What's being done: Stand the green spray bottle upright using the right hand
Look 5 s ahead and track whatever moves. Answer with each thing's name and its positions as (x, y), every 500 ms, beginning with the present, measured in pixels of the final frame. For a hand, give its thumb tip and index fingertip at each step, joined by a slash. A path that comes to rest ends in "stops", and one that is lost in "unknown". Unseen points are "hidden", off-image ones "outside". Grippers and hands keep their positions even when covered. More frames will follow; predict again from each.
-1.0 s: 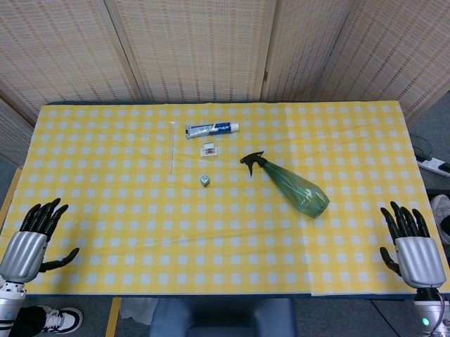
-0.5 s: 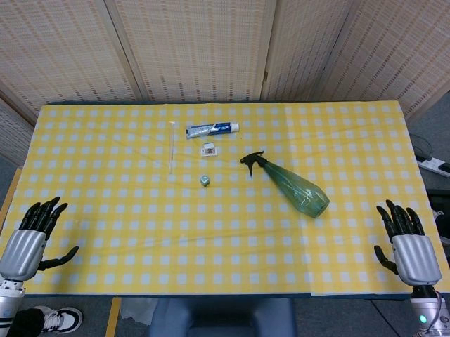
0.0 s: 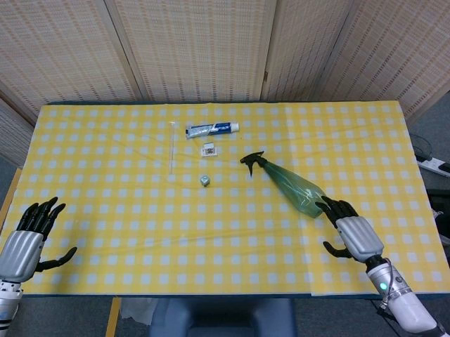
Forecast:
green spray bottle: (294, 187) (294, 186) (296, 181) (297, 179) (297, 179) (297, 179) (297, 180) (284, 178) (284, 177) (293, 185) (292, 190)
left hand: (76, 248)/(65, 204) (74, 248)/(62, 204) (73, 247)/(61, 204) (74, 247)/(62, 204) (72, 248)/(60, 204) (70, 249)/(57, 204) (67, 249)/(53, 205) (67, 249)/(53, 205) stops
right hand: (325, 243)/(316, 203) (306, 251)/(293, 214) (320, 231)/(312, 196) (322, 210)/(316, 173) (297, 201)/(282, 169) (288, 201)/(274, 172) (284, 196)/(275, 171) (273, 190)/(268, 167) (283, 185)/(285, 163) (296, 190)/(307, 168) (295, 199)/(303, 173)

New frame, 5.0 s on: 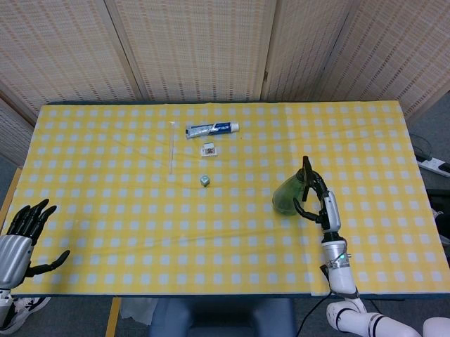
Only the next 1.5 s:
left hand: (70, 251)/(56, 206) (68, 251)/(55, 206) (70, 251)/(58, 207) (79, 252)/(69, 209)
right hand: (295, 199)/(303, 173) (302, 201)/(320, 171) (333, 223)/(345, 184) (385, 243)/(382, 204)

